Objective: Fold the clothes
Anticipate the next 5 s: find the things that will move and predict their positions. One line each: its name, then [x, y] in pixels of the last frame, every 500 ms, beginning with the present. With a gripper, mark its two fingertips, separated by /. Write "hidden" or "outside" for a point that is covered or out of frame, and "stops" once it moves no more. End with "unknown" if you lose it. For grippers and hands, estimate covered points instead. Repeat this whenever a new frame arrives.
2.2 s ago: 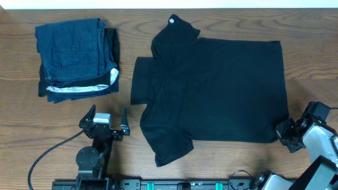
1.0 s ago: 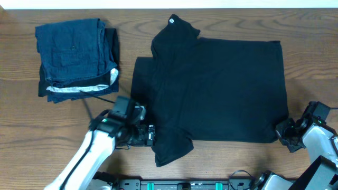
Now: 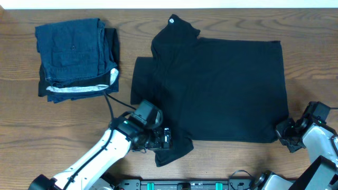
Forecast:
black t-shirt: [208, 91] [208, 91] [208, 91] [208, 91] [208, 91] [207, 93] [206, 95] [206, 100] [208, 92] [209, 85] [207, 83]
robot's left gripper: [149, 144]/[172, 143] [145, 152]/[166, 149] [151, 156]/[169, 154] [156, 158]/[160, 157] [154, 153]/[154, 153] [148, 150]/[149, 150] [145, 153]/[145, 153] [149, 160]/[150, 160] [147, 128]/[148, 128] [151, 101]/[152, 101] [153, 86]/[154, 86]
robot's right gripper: [280, 136]/[280, 136] [280, 136]/[280, 136] [280, 136]/[280, 136] [280, 136]/[280, 136] [280, 137]/[280, 137] [283, 133]/[283, 133] [280, 139]/[280, 139] [286, 141]/[286, 141] [294, 128]/[294, 128] [298, 117]/[298, 117] [290, 106]/[290, 106]

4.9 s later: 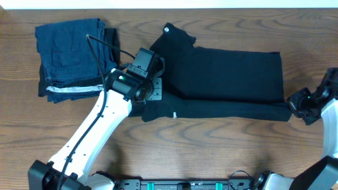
robot's left gripper: [152, 88]/[153, 88] [155, 79]/[156, 79] [154, 74]/[154, 74] [151, 72]/[152, 72] [148, 75]/[157, 75] [136, 79]/[159, 80] [151, 100]/[152, 100] [142, 108]/[142, 108] [144, 112]/[144, 112] [141, 110]/[142, 110] [139, 107]/[139, 107]
robot's right gripper: [292, 107]/[292, 107] [287, 102]/[287, 102] [286, 98]/[286, 98] [280, 92]/[280, 92] [280, 83]/[286, 90] [276, 88]/[287, 96] [274, 110]/[274, 110] [275, 112]/[275, 112] [274, 113]/[274, 113] [281, 118]/[281, 118] [282, 117]/[282, 117]

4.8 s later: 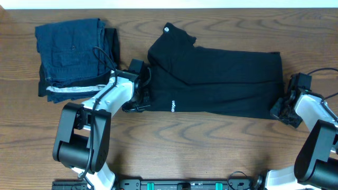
robot's left gripper: [139, 107]/[140, 107] [134, 101]/[134, 101] [126, 90]/[128, 90] [128, 93]/[130, 92] [128, 93]/[130, 93] [128, 93]/[130, 93] [128, 93]/[130, 93] [128, 93]/[130, 92] [130, 94]/[132, 94] [130, 94]/[132, 94] [134, 88]/[135, 88]
robot's right gripper: [283, 118]/[283, 118] [278, 91]/[280, 92] [229, 80]/[229, 80] [189, 91]/[189, 91] [187, 89]/[187, 89] [186, 84]/[187, 83] [185, 79]/[186, 78] [208, 71]/[213, 69] [252, 83]/[254, 83] [250, 86]/[251, 86] [270, 85]/[271, 85]

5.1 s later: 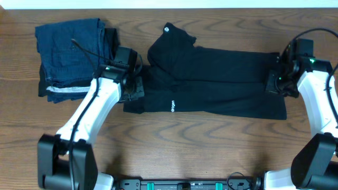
black t-shirt: [204, 81] [204, 81] [204, 81] [203, 89] [203, 93] [203, 94] [203, 94] [203, 94] [202, 94] stops
robot's left gripper: [134, 93]/[135, 93] [137, 105]/[137, 105] [137, 107]/[137, 107] [138, 126]/[138, 126] [146, 137]/[147, 137] [138, 114]/[139, 114] [143, 123]/[144, 123] [144, 133]/[144, 133] [138, 131]/[138, 131] [131, 131]/[132, 130] [141, 96]/[141, 96]
robot's right gripper: [272, 90]/[272, 90] [268, 105]/[268, 105] [271, 112]/[271, 112] [282, 123]/[282, 123] [291, 125]/[292, 125] [285, 102]/[285, 102] [273, 106]/[273, 106] [273, 106]/[273, 106] [273, 106]/[273, 106] [272, 106]/[272, 106] [272, 83]/[272, 83]

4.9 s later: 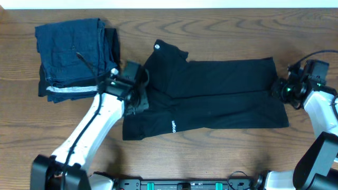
robot's left gripper: [137, 105]/[139, 105] [151, 42]/[153, 42] [145, 32]/[155, 31] [151, 43]/[161, 44] [152, 43]/[163, 45] [154, 44]/[165, 45] [157, 46]/[162, 47] stops
robot's right gripper: [272, 89]/[272, 89] [270, 61]/[274, 62] [270, 54]/[275, 55] [268, 61]/[273, 61] [268, 62]/[273, 63] [269, 63]/[275, 64] [266, 64]/[278, 65] [263, 59]/[275, 57] [262, 61]/[275, 59] [262, 61]/[271, 59] [266, 60]/[266, 60]

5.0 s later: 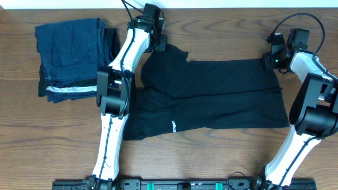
black t-shirt: [200, 96] [200, 96] [201, 99] [201, 103] [201, 106] [201, 109] stops
robot's left gripper: [159, 47]/[160, 47] [157, 47]/[158, 47] [149, 57]/[150, 57] [148, 73]/[148, 73] [145, 103]/[145, 103] [146, 116]/[146, 116] [141, 115]/[143, 115] [138, 120]/[143, 120] [128, 118]/[148, 117] [142, 104]/[143, 104] [145, 98]/[146, 98]
robot's right gripper: [266, 60]/[266, 60] [262, 61]/[262, 61] [276, 67]/[276, 67] [275, 81]/[275, 81] [277, 90]/[277, 90] [276, 101]/[276, 101] [276, 110]/[276, 110] [275, 112]/[277, 113] [264, 99]/[276, 104] [229, 93]/[229, 93] [200, 107]/[200, 107]

